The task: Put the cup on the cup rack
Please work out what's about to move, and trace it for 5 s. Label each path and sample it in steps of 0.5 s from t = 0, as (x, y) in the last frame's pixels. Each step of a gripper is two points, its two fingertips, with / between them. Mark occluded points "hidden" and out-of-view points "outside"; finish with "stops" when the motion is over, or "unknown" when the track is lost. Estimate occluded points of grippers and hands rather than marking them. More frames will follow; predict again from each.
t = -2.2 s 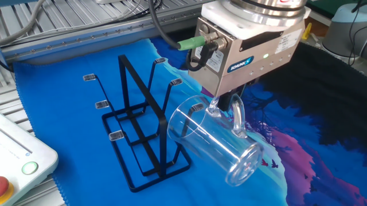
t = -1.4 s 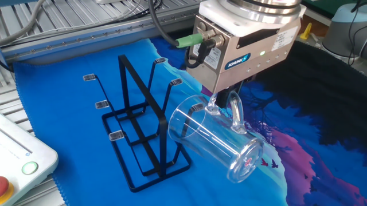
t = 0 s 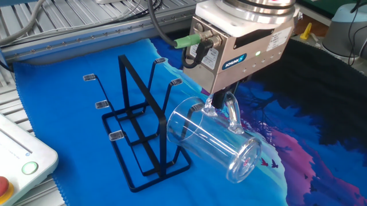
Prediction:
clear glass mug: (214, 136) (214, 136) (212, 135) (212, 134) (211, 134) stops
black metal cup rack: (143, 127) (143, 127) (142, 127) (141, 126) (140, 126) (138, 126) stops
Schunk two-finger gripper: (216, 108)/(228, 101) (215, 107)/(227, 101) (214, 106)/(225, 100) (213, 105)/(224, 99) (212, 105)/(223, 99) (211, 105)/(222, 99) stops

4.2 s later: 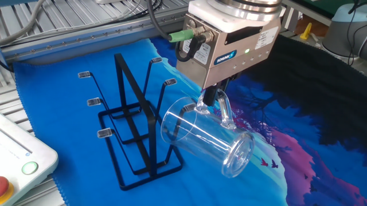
clear glass mug: (208, 133) (208, 134) (208, 134) (208, 135) (207, 135) (206, 135) (204, 135) (201, 134) (200, 135) (199, 136) (198, 138)
Schunk two-finger gripper: (208, 105)/(219, 98) (209, 105)/(219, 99) (209, 106)/(220, 99) (210, 106)/(220, 100) (209, 107)/(219, 100) (208, 107)/(219, 100) (205, 106)/(216, 100) (200, 105)/(211, 99) stops

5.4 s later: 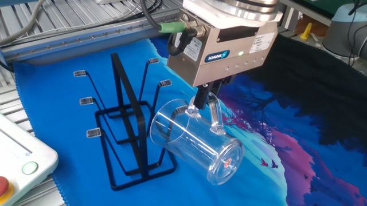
clear glass mug: (197, 138) (196, 139) (195, 140) (194, 142) (191, 142) (190, 138) (189, 135) (188, 134) (190, 135) (193, 135) (194, 134)
Schunk two-finger gripper: (199, 108)/(210, 102) (198, 109)/(209, 103) (197, 110)/(209, 104) (196, 111)/(208, 105) (195, 111)/(207, 105) (192, 107)/(204, 101) (188, 103)/(200, 97) (184, 102)/(196, 96) (182, 105)/(195, 99) stops

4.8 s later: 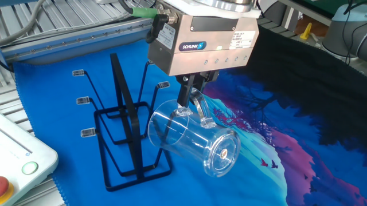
clear glass mug: (194, 134) (195, 133) (196, 132) (196, 133) (196, 134) (197, 134) (198, 134) (198, 131) (198, 128) (195, 123) (193, 118)
Schunk two-finger gripper: (182, 106)/(195, 101) (184, 105)/(196, 100) (185, 104)/(197, 99) (186, 104)/(198, 99) (186, 105)/(199, 100) (188, 105)/(200, 100) (189, 105)/(201, 100) (189, 103)/(201, 98) (187, 100)/(199, 96) (182, 95)/(194, 91) (178, 90)/(189, 86)

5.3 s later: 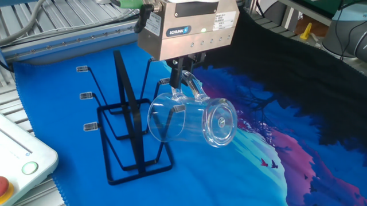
clear glass mug: (192, 115) (188, 114) (186, 113) (185, 112) (185, 110) (185, 108) (185, 108) (185, 110) (183, 110) (182, 109) (180, 107)
black metal cup rack: (128, 120) (128, 119) (127, 118) (127, 116) (127, 115) (127, 113) stops
Schunk two-finger gripper: (175, 88)/(186, 84) (171, 87)/(182, 83) (169, 86)/(180, 82) (169, 85)/(180, 81) (169, 83)/(180, 79) (169, 81)/(181, 77) (170, 82)/(181, 78) (169, 82)/(181, 79) (168, 82)/(180, 79) (166, 81)/(178, 78) (164, 80)/(176, 76)

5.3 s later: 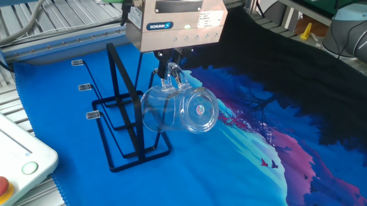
clear glass mug: (178, 104) (172, 96) (167, 89) (164, 86) (162, 85) (162, 87) (167, 92) (168, 92) (161, 91) (155, 90) (151, 88)
black metal cup rack: (125, 110) (122, 106) (120, 102) (119, 100) (118, 99) (118, 99) (119, 99) (120, 99) (118, 97) (115, 94) (110, 92)
Schunk two-finger gripper: (162, 78)/(174, 75) (155, 70)/(168, 67) (150, 64)/(162, 61) (146, 61)/(158, 58) (145, 61)/(158, 58) (147, 63)/(160, 61) (151, 66)/(164, 64) (151, 68)/(163, 65) (145, 68)/(157, 66) (138, 68)/(150, 66) (131, 68)/(144, 66)

